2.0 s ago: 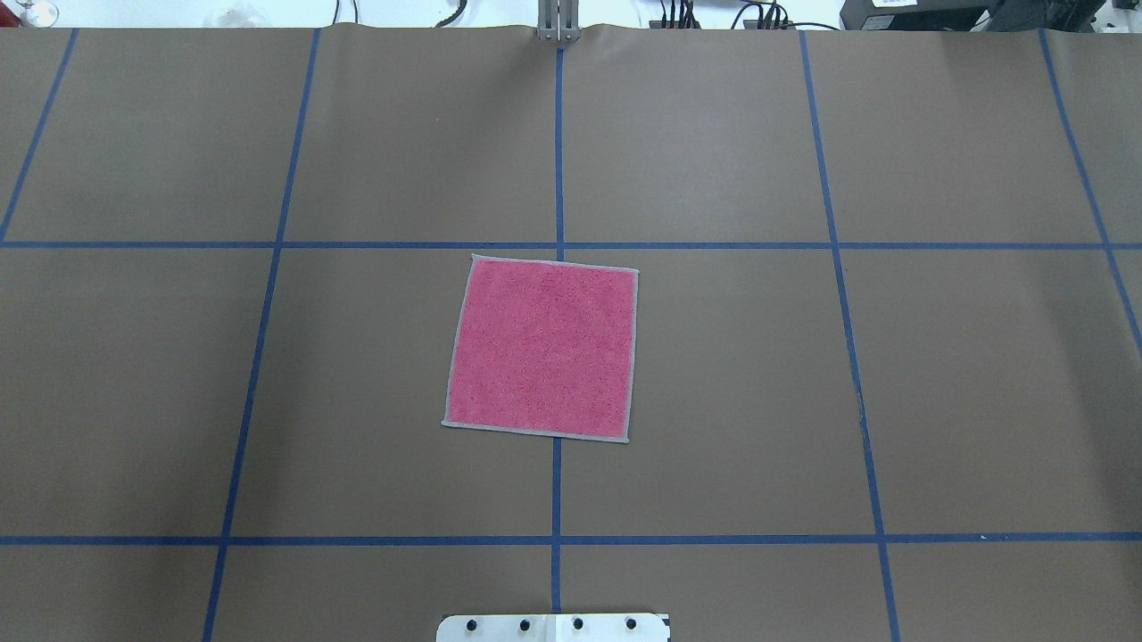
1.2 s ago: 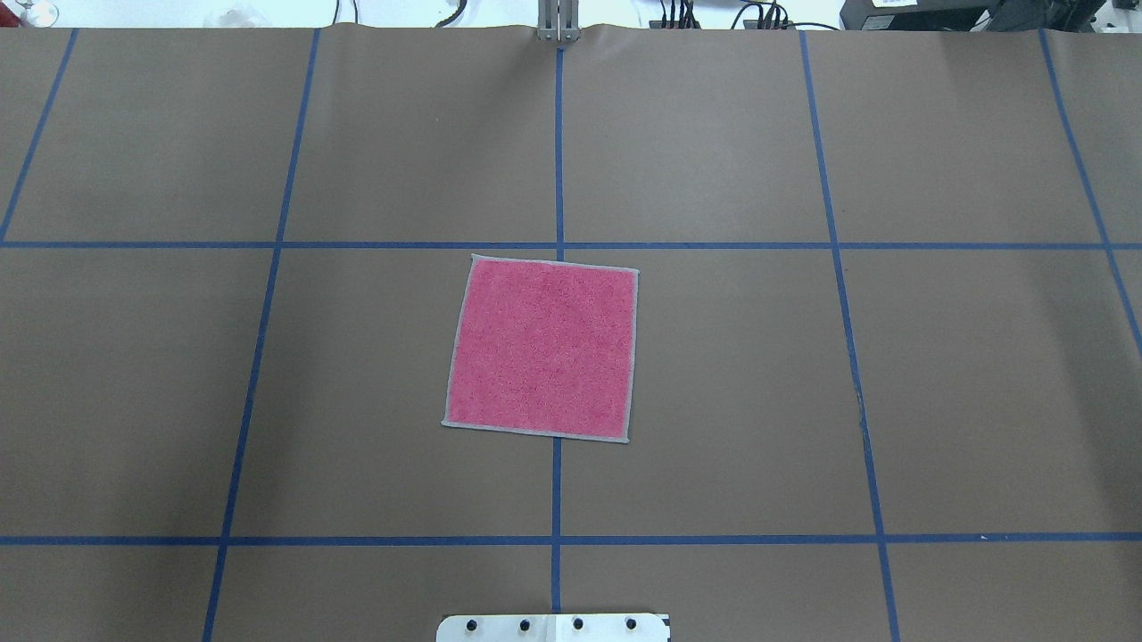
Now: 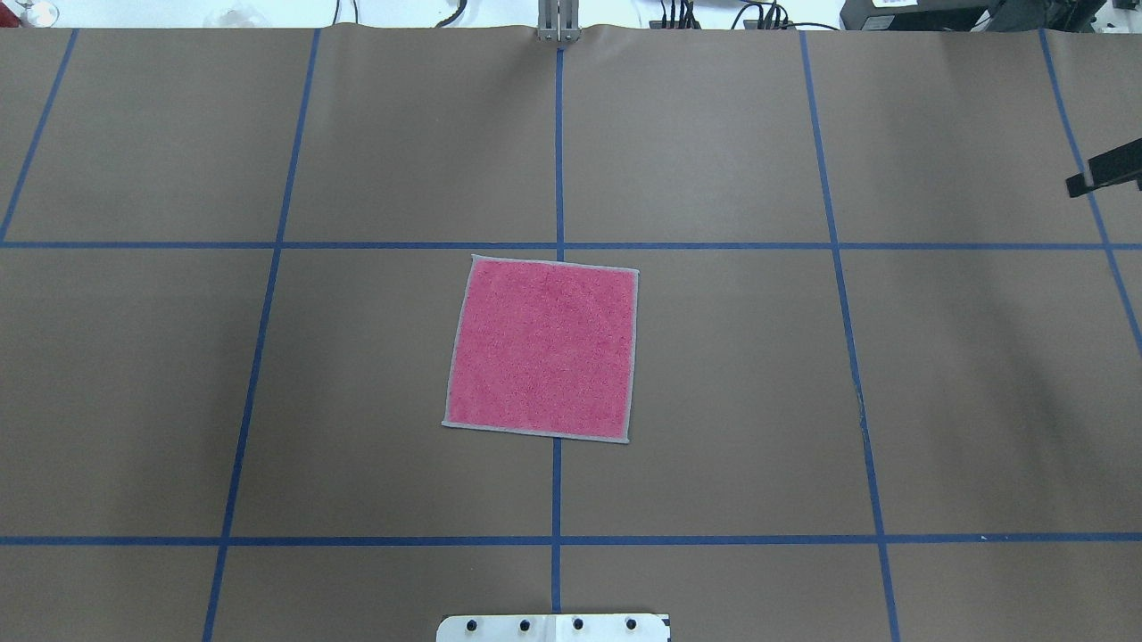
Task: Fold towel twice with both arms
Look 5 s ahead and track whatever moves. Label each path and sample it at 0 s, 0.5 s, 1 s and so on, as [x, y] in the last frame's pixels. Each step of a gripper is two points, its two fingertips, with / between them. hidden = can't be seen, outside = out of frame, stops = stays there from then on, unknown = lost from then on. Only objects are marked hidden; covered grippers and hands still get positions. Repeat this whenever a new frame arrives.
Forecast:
robot's left gripper: outside [22, 154]/[72, 168] [178, 239]/[236, 229] [311, 324]/[371, 307] [382, 384]/[441, 366] [389, 393]/[449, 373] stops
robot's right gripper: [1072, 189]/[1136, 182] [903, 221]/[967, 229] [796, 277]/[858, 303] [734, 318]/[792, 357] [651, 360]/[702, 409] [604, 381]/[642, 435] [594, 380]/[632, 432] [600, 383]/[641, 432] [600, 386]/[641, 434] [602, 390]/[637, 430] [602, 396]/[636, 434]

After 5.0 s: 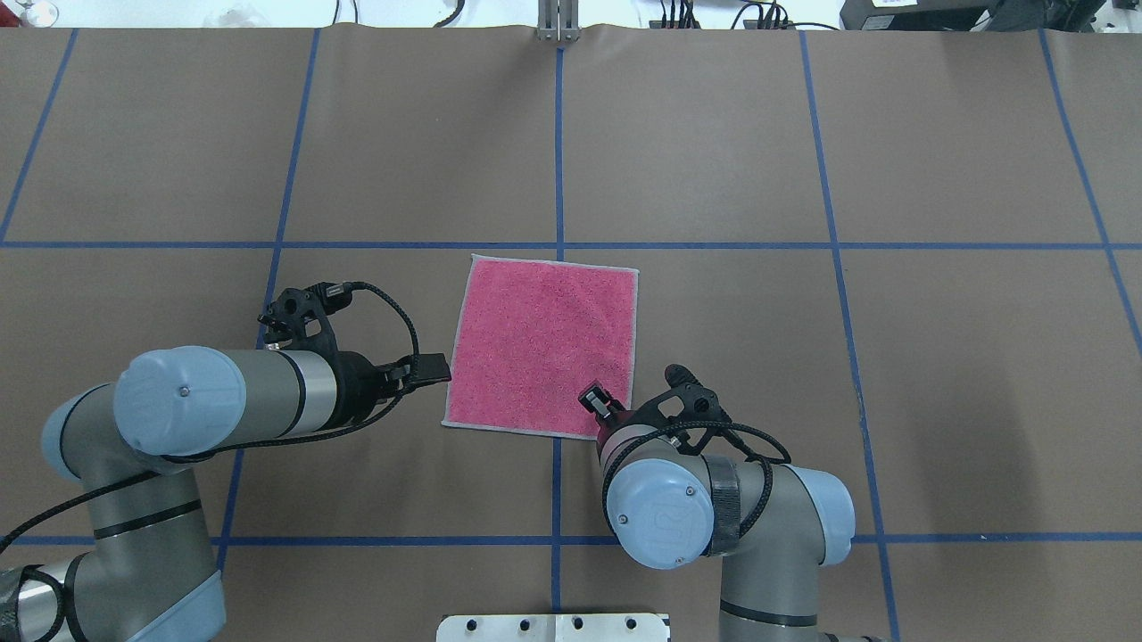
robot's left gripper: [388, 392]/[447, 373] [387, 392]/[447, 373] [387, 393]/[446, 373] [389, 393]/[448, 374] [402, 407]/[458, 386] [447, 403]/[489, 380] [445, 406]/[485, 384] [442, 410]/[481, 388] [441, 414]/[481, 392] stops
robot's right gripper: [602, 396]/[636, 434] [605, 402]/[630, 430] [611, 411]/[621, 421] [614, 411]/[618, 415] [617, 409]/[617, 409] stops

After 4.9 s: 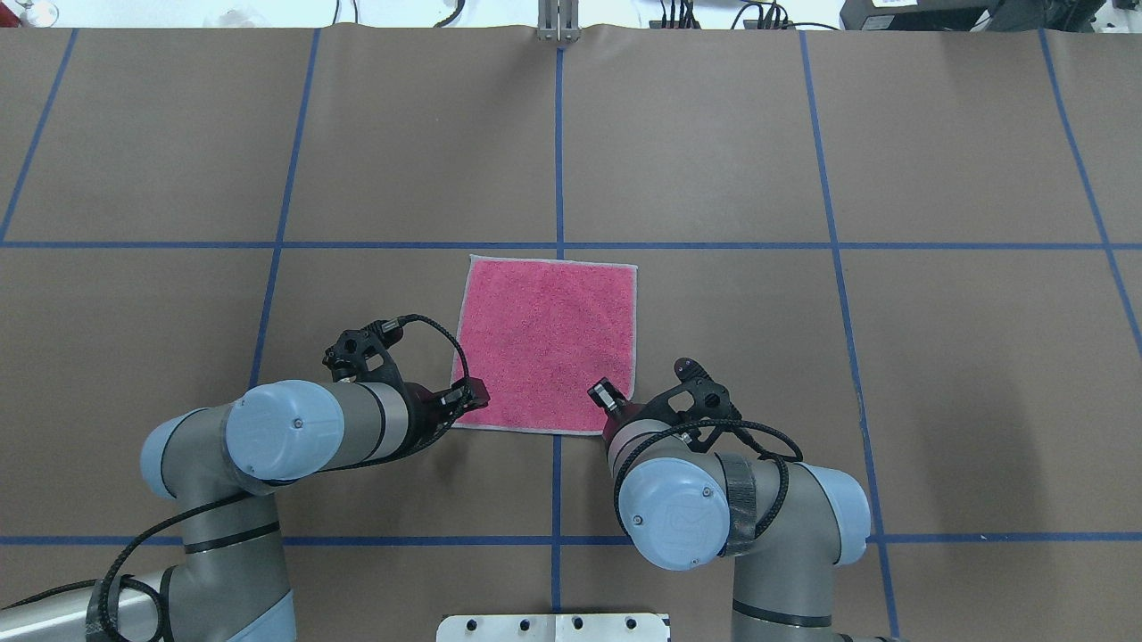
robot's left gripper: [443, 421]/[484, 400] [444, 424]/[484, 403] [446, 425]/[486, 404] [448, 423]/[488, 402] [449, 424]/[486, 405] [461, 418]/[477, 410] [456, 418]/[470, 410] [449, 423]/[463, 416] stops

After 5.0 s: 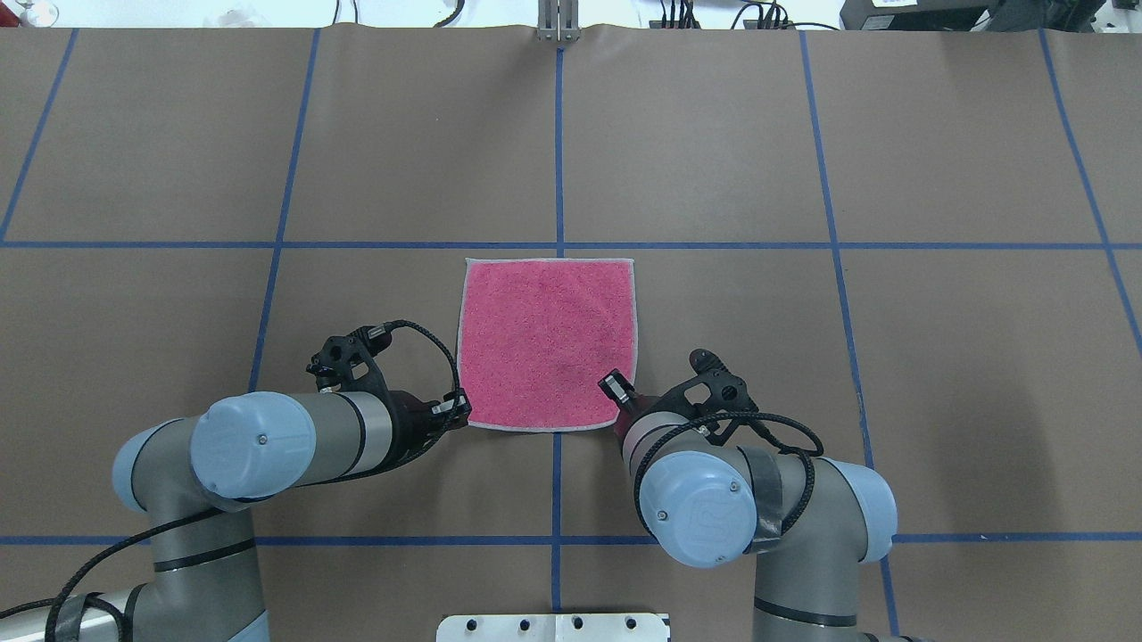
pink and gray towel: [550, 342] [554, 363] [559, 366] [560, 353] [560, 343] [560, 335] [560, 330] stops
robot's left gripper: [463, 418]/[463, 418] [465, 418]/[465, 418] [476, 416]/[476, 416] [476, 387]/[476, 387] [484, 343]/[484, 343] [480, 321]/[480, 321] [481, 315]/[481, 315] stops
robot's right gripper: [629, 398]/[629, 398] [633, 419]/[633, 419] [641, 402]/[641, 402] [654, 365]/[654, 365] [650, 342]/[650, 342] [657, 328]/[657, 328] [660, 321]/[660, 321] [655, 309]/[655, 309] [658, 301]/[658, 301] [657, 298]/[657, 298] [653, 288]/[659, 295]

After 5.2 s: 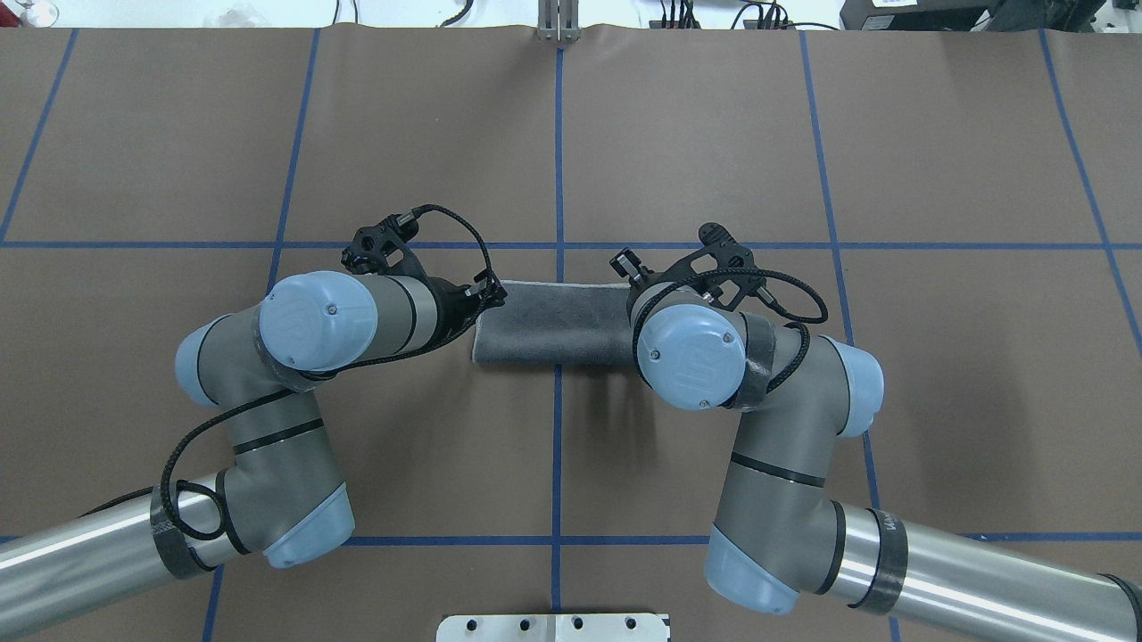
robot's left gripper: [477, 313]/[495, 301] [464, 316]/[508, 286] [454, 327]/[507, 296] [443, 343]/[492, 307] [447, 362]/[488, 323] [455, 370]/[492, 334] [471, 366]/[499, 337] [471, 367]/[498, 339] [477, 361]/[496, 341] [478, 358]/[493, 342] [482, 351]/[488, 345]
robot's right gripper: [642, 275]/[657, 293] [628, 248]/[677, 294] [682, 226]/[741, 260] [771, 203]/[838, 218] [941, 174]/[1010, 166] [1117, 166]/outside outside stops

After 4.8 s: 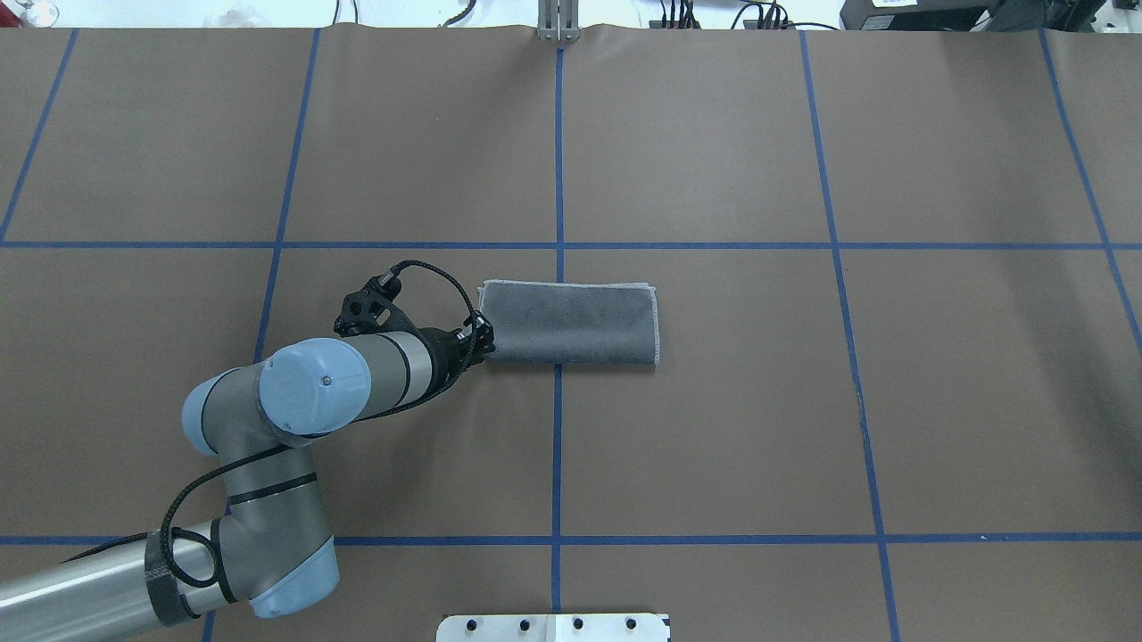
pink and gray towel: [566, 323] [562, 325] [544, 333] [559, 330] [574, 327] [589, 324] [606, 322] [613, 319] stops
robot's left gripper: [480, 355]/[492, 343] [484, 347]/[485, 346] [458, 350]/[459, 349] [470, 349]/[471, 348] [535, 331]/[536, 331] [585, 320]/[586, 319] [609, 308]/[610, 307] [621, 299]/[622, 298] [634, 290]/[635, 289] [644, 288]/[645, 287] [637, 298]/[665, 275]

